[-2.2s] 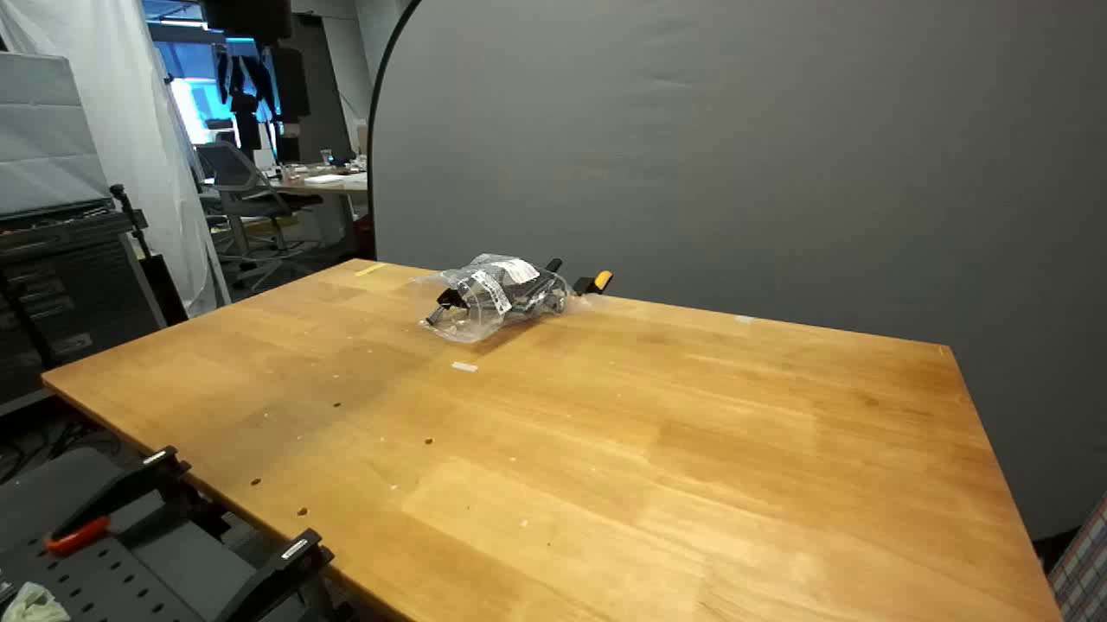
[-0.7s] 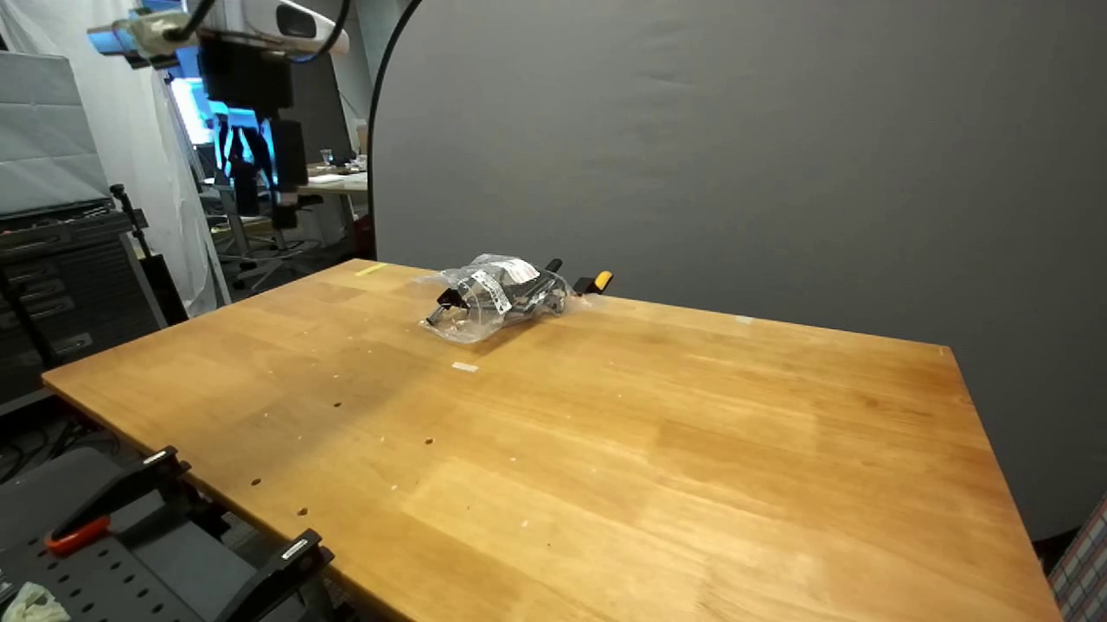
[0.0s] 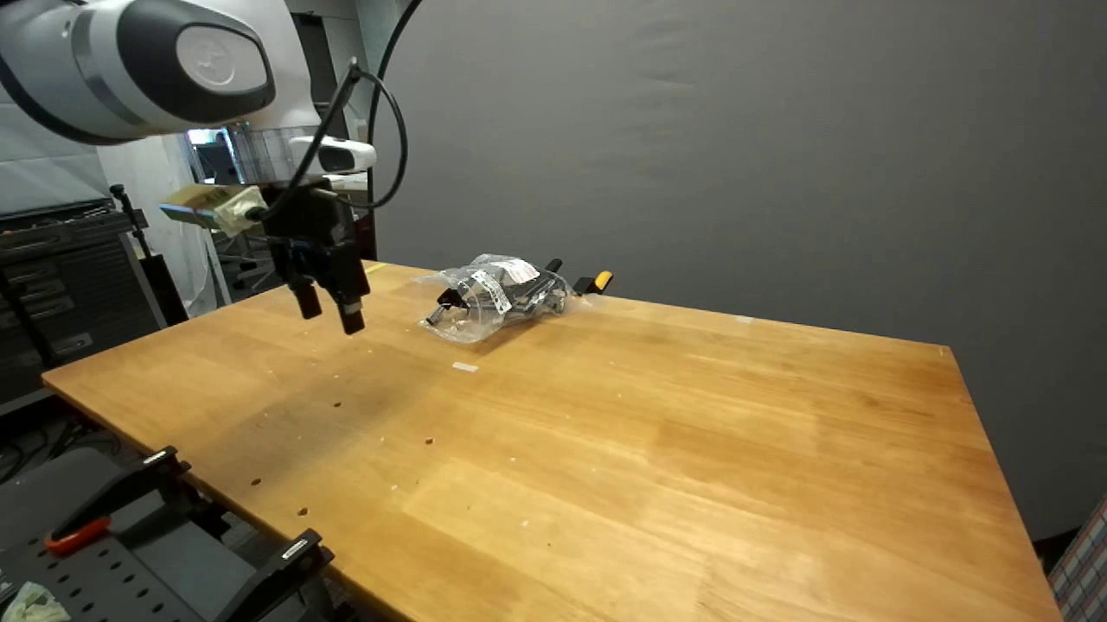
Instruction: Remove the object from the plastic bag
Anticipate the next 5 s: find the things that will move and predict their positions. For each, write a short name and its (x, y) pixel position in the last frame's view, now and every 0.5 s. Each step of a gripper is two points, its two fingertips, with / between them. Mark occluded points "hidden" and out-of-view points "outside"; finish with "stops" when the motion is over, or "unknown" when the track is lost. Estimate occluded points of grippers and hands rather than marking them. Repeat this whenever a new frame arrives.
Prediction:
gripper: (355, 331)/(315, 319) (414, 343)/(377, 322) (413, 313)/(381, 289) (446, 321)/(417, 295) (476, 325)/(446, 299) (488, 321)/(459, 294) (502, 319)/(475, 288) (501, 315)/(489, 300) (501, 313)/(495, 306) (499, 314)/(494, 307) (478, 322)/(474, 317)

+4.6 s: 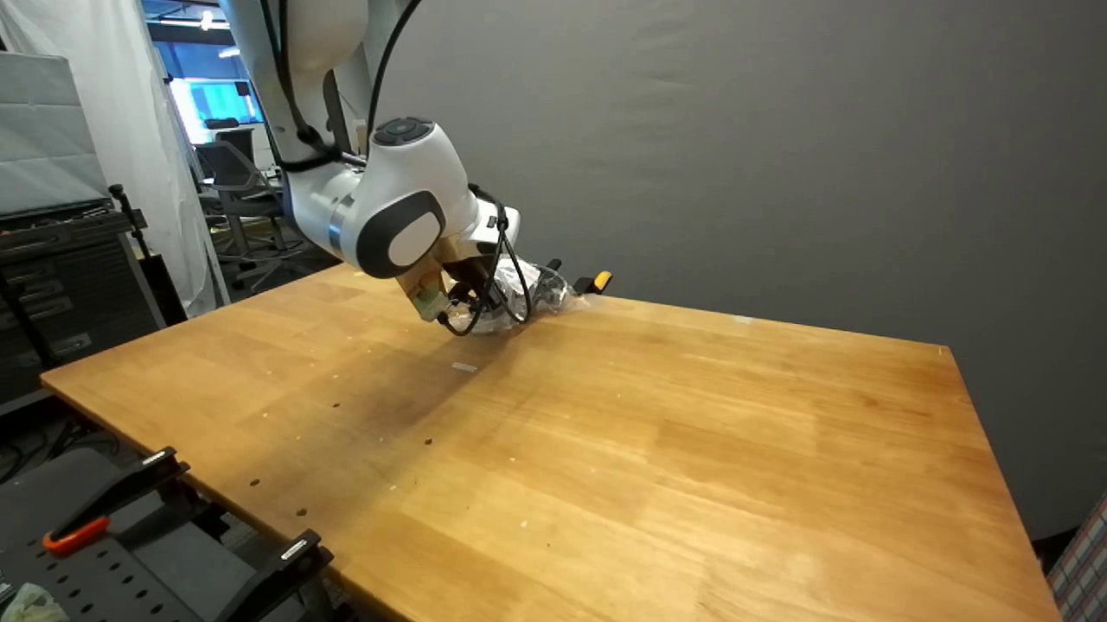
black wiring harness: (502, 294) (482, 303) (451, 314) (416, 314) (337, 316) (268, 311) (287, 298) (317, 287) (394, 309) (423, 316) (449, 332)
clear plastic bag: (503, 294) (492, 303) (484, 306) (494, 301) (495, 314) (490, 324) (490, 325) (490, 325) (496, 325) (510, 323) (526, 316)
gripper: (498, 315)/(492, 308) (473, 324)/(468, 318) (437, 323)/(433, 318) (394, 304)/(392, 299) (324, 249)/(322, 245) (241, 217)/(240, 215) (200, 184)/(196, 183) (296, 224)/(290, 223) (403, 310)/(398, 308) (417, 321)/(412, 318) (451, 339)/(446, 336)

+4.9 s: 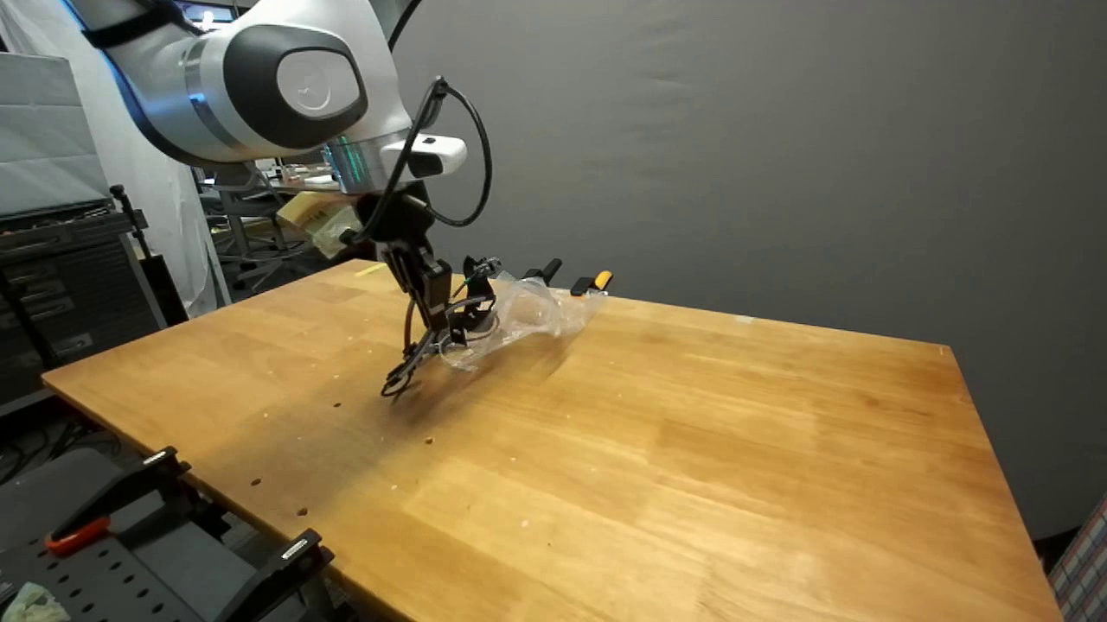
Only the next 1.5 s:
black wiring harness: (445, 327) (460, 346) (476, 365) (486, 378)
clear plastic bag: (524, 316) (533, 317) (541, 317) (547, 318)
gripper: (440, 328)/(435, 325) (478, 375)/(469, 364) (479, 375)/(461, 344) (415, 309)/(408, 282)

